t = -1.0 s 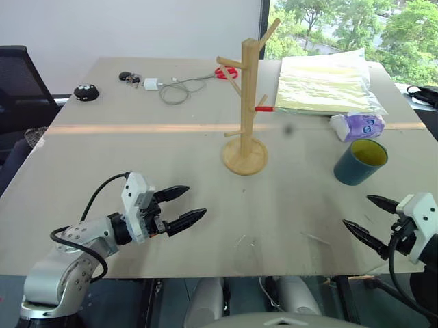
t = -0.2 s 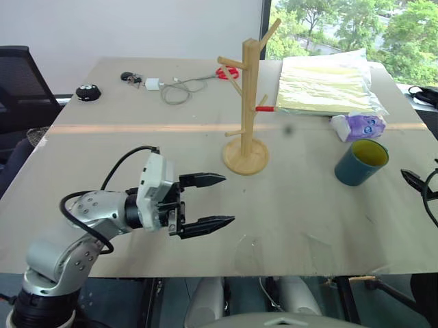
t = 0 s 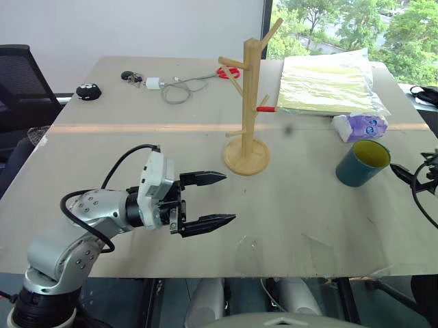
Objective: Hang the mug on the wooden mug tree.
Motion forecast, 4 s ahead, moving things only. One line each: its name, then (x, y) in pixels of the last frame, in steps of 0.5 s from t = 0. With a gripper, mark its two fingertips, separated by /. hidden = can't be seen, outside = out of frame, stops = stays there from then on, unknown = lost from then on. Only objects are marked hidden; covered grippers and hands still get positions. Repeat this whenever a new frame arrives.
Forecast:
teal mug with yellow interior: (361, 162) (361, 162) (352, 160) (342, 154) (315, 146) (283, 134) (253, 134) (264, 138) (266, 139)
wooden mug tree: (248, 108) (248, 108) (248, 108) (248, 108) (248, 108) (249, 107) (251, 107) (258, 109) (258, 109)
left gripper: (227, 177)/(236, 216) (225, 178)/(234, 218) (223, 180)/(232, 219) (220, 178)/(230, 215) (209, 175)/(221, 210) (196, 173)/(210, 206) (181, 172)/(196, 203) (181, 170)/(198, 198) (179, 176)/(196, 200)
right gripper: (420, 153)/(390, 164) (385, 152)/(376, 157) (369, 147)/(367, 150) (357, 143)/(355, 146) (329, 130)/(327, 133) (295, 112)/(294, 116) (264, 105)/(260, 114) (307, 121)/(297, 138) (335, 140)/(320, 159)

